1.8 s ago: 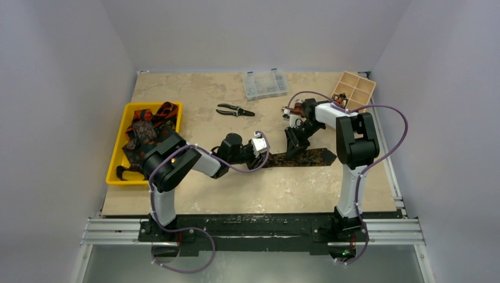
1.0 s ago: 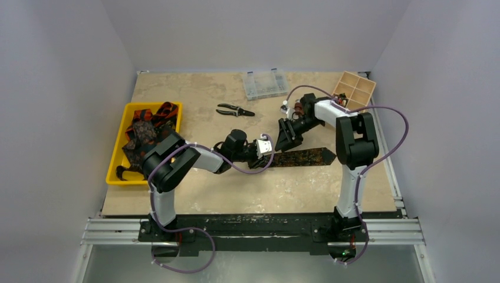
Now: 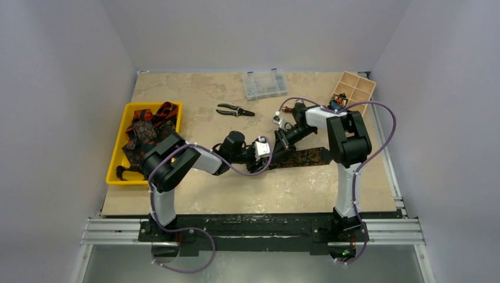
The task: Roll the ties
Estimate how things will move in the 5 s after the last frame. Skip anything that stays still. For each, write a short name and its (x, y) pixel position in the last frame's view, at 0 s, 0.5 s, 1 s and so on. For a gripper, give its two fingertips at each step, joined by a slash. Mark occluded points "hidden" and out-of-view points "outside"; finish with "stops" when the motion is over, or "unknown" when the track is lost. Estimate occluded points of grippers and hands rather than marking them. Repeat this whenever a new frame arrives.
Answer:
robot's left gripper: (267, 157)/(269, 169) (271, 155)/(274, 171) (272, 155)/(275, 170) (281, 157)/(283, 167) (279, 159)/(281, 167) (274, 161)/(276, 169) (270, 157)/(273, 164) stops
robot's right gripper: (272, 161)/(272, 161) (277, 163)/(277, 163) (281, 164)/(281, 164) (281, 164)/(281, 164) (280, 163)/(281, 163) (289, 150)/(292, 151) (290, 155)/(293, 155) (289, 155)/(292, 155) (273, 151)/(279, 153) (268, 155)/(270, 156) (275, 160)/(279, 162)

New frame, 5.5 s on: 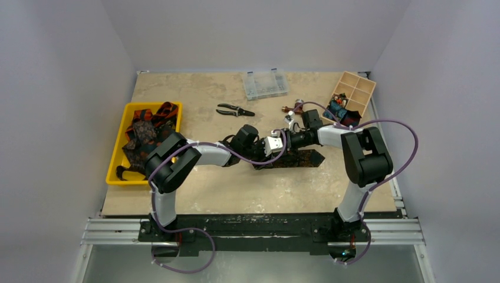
robot's right gripper: (270, 158)/(271, 159) (271, 159)/(271, 159) (275, 160)/(275, 160) (280, 161)/(280, 161) (277, 163)/(277, 163) (277, 163)/(277, 163) (277, 163)/(277, 163) (278, 163)/(278, 163) (280, 156)/(285, 156) (277, 156)/(281, 157) (280, 161)/(280, 161)

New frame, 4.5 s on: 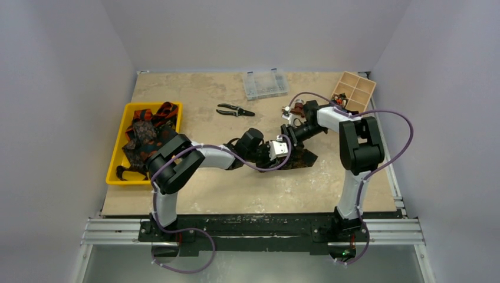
robot's left gripper: (274, 160)/(276, 168) (274, 161)/(276, 172) (281, 158)/(283, 172) (285, 160)/(287, 167) (280, 161)/(281, 168) (280, 161)/(281, 168) (281, 158)/(283, 171) (287, 156)/(289, 171) (290, 156)/(293, 169) (294, 157)/(296, 165) (285, 158)/(287, 167)
robot's right gripper: (276, 156)/(280, 157) (280, 161)/(280, 161) (288, 163)/(288, 163) (287, 163)/(288, 163) (288, 152)/(296, 153) (284, 161)/(284, 161) (291, 162)/(291, 162) (294, 162)/(294, 162) (295, 162)/(295, 162) (296, 162)/(296, 162) (292, 157)/(300, 157)

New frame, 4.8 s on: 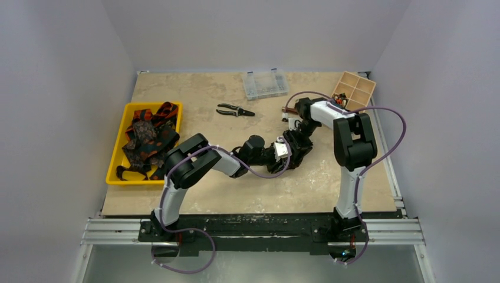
robot's left gripper: (287, 159)/(289, 167) (285, 158)/(286, 167) (284, 158)/(285, 166) (284, 158)/(285, 166) (284, 158)/(285, 166) (284, 158)/(285, 166) (283, 157)/(284, 167) (276, 154)/(279, 174) (283, 154)/(286, 173) (285, 161)/(286, 173) (270, 145)/(275, 164)
robot's right gripper: (291, 161)/(297, 161) (293, 146)/(304, 148) (286, 151)/(293, 159) (285, 156)/(292, 165) (285, 152)/(289, 158) (285, 156)/(289, 161) (287, 159)/(287, 159) (288, 160)/(289, 160) (287, 160)/(287, 160) (287, 160)/(287, 160) (293, 152)/(293, 152)

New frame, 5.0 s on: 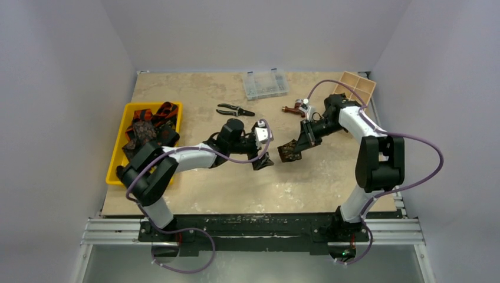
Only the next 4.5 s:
dark patterned tie: (289, 152) (339, 109) (368, 95) (370, 100) (354, 104) (353, 107) stops
robot's left gripper: (269, 144)/(274, 164) (253, 147)/(257, 165) (252, 147)/(258, 164) (250, 148)/(256, 164) (245, 149)/(253, 164) (243, 148)/(251, 163) (241, 149)/(249, 163) (240, 146)/(249, 160) (223, 118)/(236, 130) (181, 112)/(201, 120)
robot's right gripper: (294, 151)/(294, 151) (338, 112)/(338, 112) (373, 94)/(373, 94) (373, 98)/(373, 98) (358, 105)/(358, 105) (356, 110)/(356, 110) (354, 113)/(358, 106) (358, 101)/(365, 89) (357, 76)/(380, 61) (325, 112)/(343, 106)

